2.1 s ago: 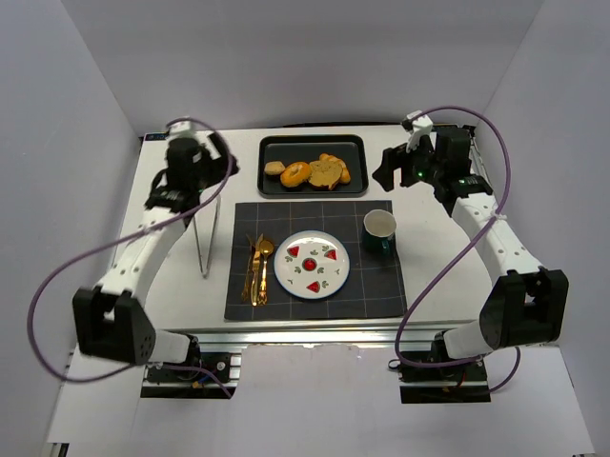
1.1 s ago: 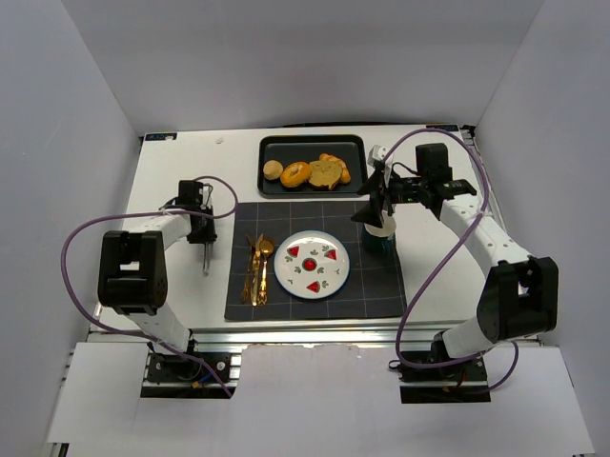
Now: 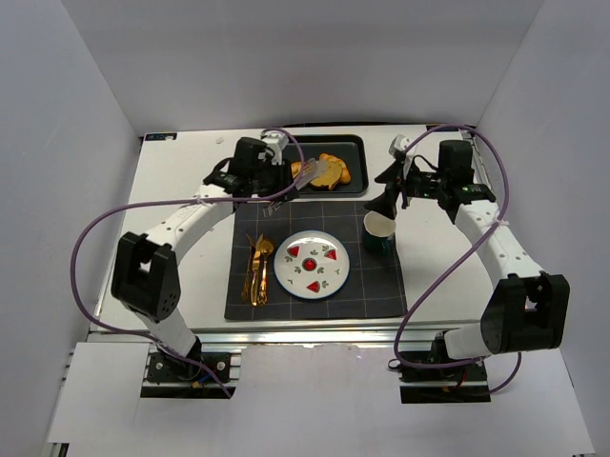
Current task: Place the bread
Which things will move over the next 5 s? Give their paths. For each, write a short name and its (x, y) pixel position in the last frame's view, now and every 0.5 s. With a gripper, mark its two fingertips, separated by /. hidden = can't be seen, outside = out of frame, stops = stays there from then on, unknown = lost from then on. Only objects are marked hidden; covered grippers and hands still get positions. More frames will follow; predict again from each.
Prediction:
metal tongs: (294, 188) (290, 186) (282, 186) (281, 186) (280, 183) (279, 195) (288, 250) (295, 264) (293, 240) (285, 198) (284, 185)
orange bagel: (295, 174) (295, 174) (295, 174) (295, 175) (296, 168) (300, 175) (313, 235) (321, 259) (324, 264) stops
robot's left gripper: (288, 194)/(299, 195) (277, 190)/(289, 193) (273, 197)/(285, 201) (274, 194)/(283, 199) (275, 194)/(280, 196) (275, 212)/(280, 214) (283, 268)/(288, 269) (285, 273)/(297, 276) (291, 252)/(293, 252) (281, 197)/(289, 195) (281, 190)/(291, 187)

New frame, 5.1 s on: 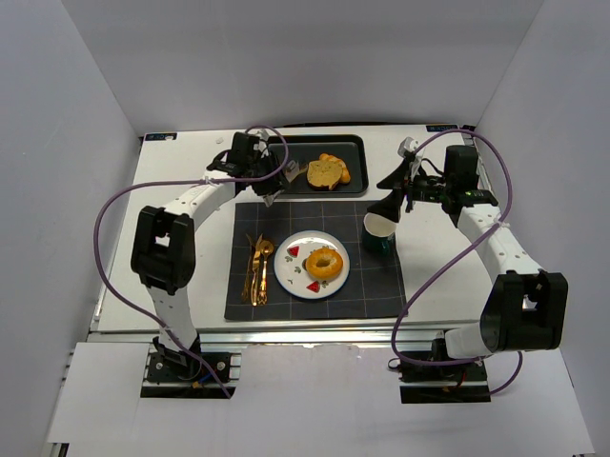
metal tongs: (284, 184) (290, 188) (292, 189) (291, 189) (285, 185) (274, 195) (265, 238) (265, 264) (269, 269) (268, 261) (254, 239)
slice of bread: (325, 174) (325, 174) (328, 174) (328, 172) (324, 166) (317, 169) (315, 213) (320, 244) (323, 255) stops
robot's left gripper: (281, 190)/(290, 186) (284, 196)/(294, 193) (290, 196)/(298, 193) (292, 196)/(296, 195) (280, 187)/(283, 185) (275, 203)/(277, 202) (263, 252)/(266, 250) (265, 275)/(268, 273) (266, 278)/(273, 275) (263, 271)/(272, 267) (241, 227)/(241, 227)

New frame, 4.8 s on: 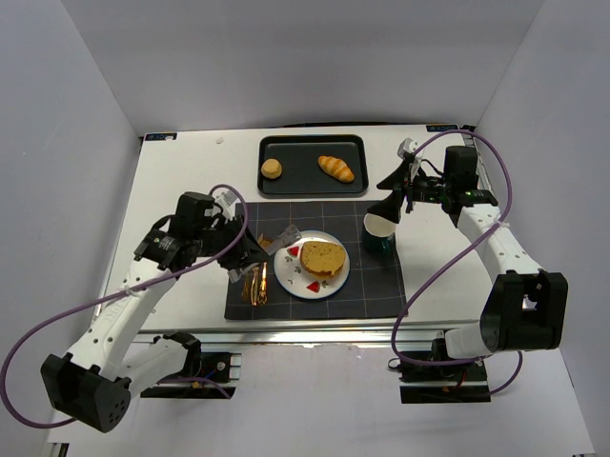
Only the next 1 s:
metal tongs: (265, 253) (238, 235) (211, 230)
robot's left gripper: (262, 262)/(270, 258) (223, 224)/(223, 224) (194, 223)/(200, 222)

